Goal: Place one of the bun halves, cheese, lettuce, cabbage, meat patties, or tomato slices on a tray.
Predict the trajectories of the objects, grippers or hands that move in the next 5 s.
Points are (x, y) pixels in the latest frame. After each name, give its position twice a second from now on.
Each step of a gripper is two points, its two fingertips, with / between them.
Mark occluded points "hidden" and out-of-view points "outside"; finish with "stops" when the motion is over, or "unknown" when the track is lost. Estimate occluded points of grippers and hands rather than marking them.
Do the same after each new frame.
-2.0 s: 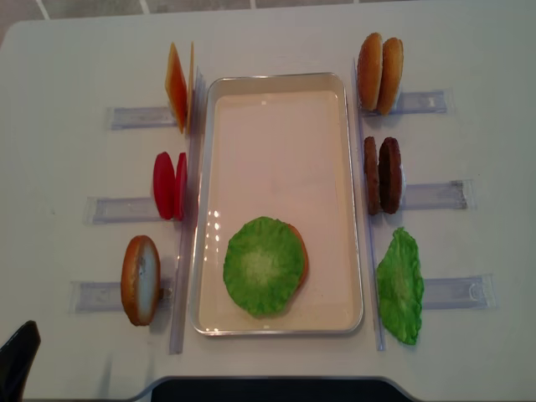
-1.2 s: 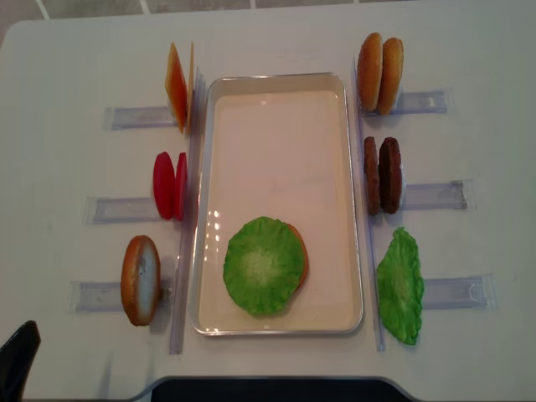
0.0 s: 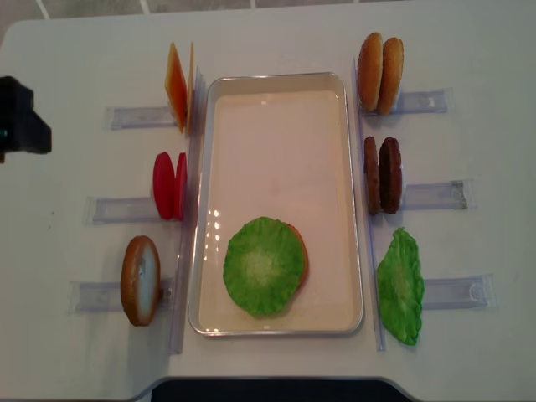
black robot gripper: (2, 162)/(49, 152) (30, 119)/(73, 112) (64, 123)/(108, 119) (117, 147)/(160, 147) (155, 173)/(196, 175) (158, 174)/(199, 176) (161, 171)/(201, 172) (163, 177)/(196, 179) (166, 184)/(191, 185) (168, 184)/(179, 186) (169, 182)/(179, 184)

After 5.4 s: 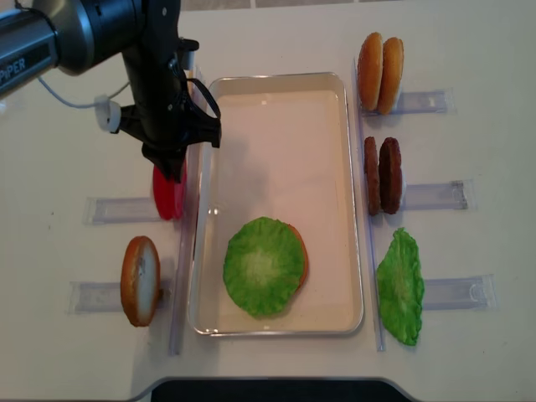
red tomato slice: (180, 184) (186, 164) (193, 155) (207, 160) (231, 186) (251, 237) (269, 243) (279, 247) (276, 249) (275, 253) (275, 258)
black robot gripper: (170, 180)/(179, 183) (173, 163)/(183, 164) (177, 157)/(188, 156) (189, 162)/(200, 161) (210, 187)/(222, 185) (231, 239)/(242, 236) (250, 246)/(260, 242) (260, 249)/(270, 245) (257, 251)/(267, 248) (256, 255)/(266, 251) (253, 260)/(268, 254)

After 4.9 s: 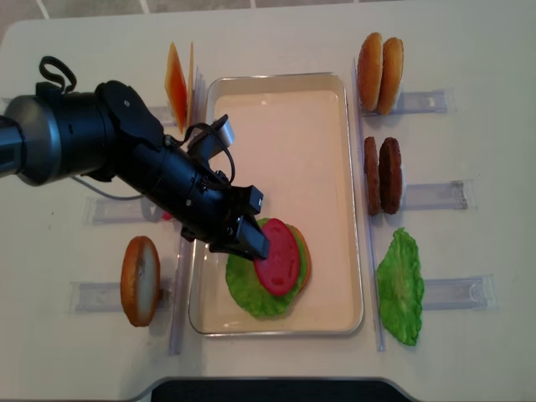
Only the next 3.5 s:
red tomato slice: (276, 257) (269, 264) (267, 272) stops
black robot gripper: (256, 258)/(266, 254) (238, 270)/(271, 259) (206, 240)/(242, 240) (148, 205)/(187, 205) (91, 170)/(132, 170) (43, 164)/(89, 164) (12, 227)/(49, 223) (0, 316)/(26, 310)

